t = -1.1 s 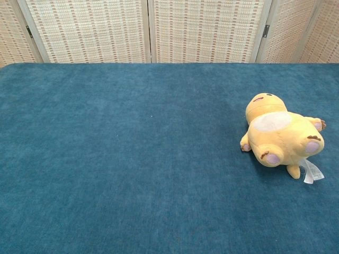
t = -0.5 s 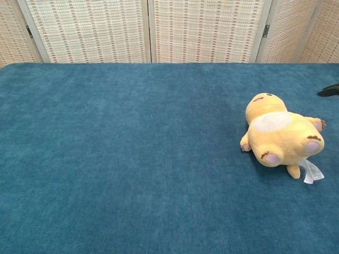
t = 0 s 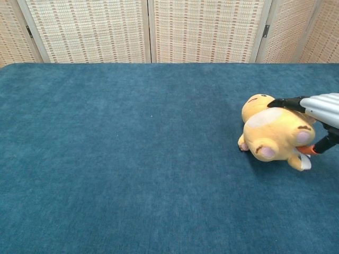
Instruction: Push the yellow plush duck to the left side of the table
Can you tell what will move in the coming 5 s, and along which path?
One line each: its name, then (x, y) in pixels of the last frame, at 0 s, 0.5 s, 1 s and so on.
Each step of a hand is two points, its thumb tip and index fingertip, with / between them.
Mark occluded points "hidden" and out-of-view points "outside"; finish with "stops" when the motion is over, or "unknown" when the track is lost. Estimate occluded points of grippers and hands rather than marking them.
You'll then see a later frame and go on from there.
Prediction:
yellow plush duck: (275, 130) (182, 115) (142, 155) (142, 162) (143, 161) (143, 161) (135, 160) (92, 154) (17, 164) (7, 170) (7, 169)
right robot hand: (297, 149)/(268, 105) (209, 133)/(180, 88) (169, 172)/(130, 116) (271, 144)/(228, 83) outside outside outside outside outside outside outside
left robot hand: outside outside outside outside outside (140, 200)/(184, 135) (137, 202)/(175, 150) (94, 183)/(118, 150) (7, 198)/(38, 162) (0, 204)/(41, 150) outside

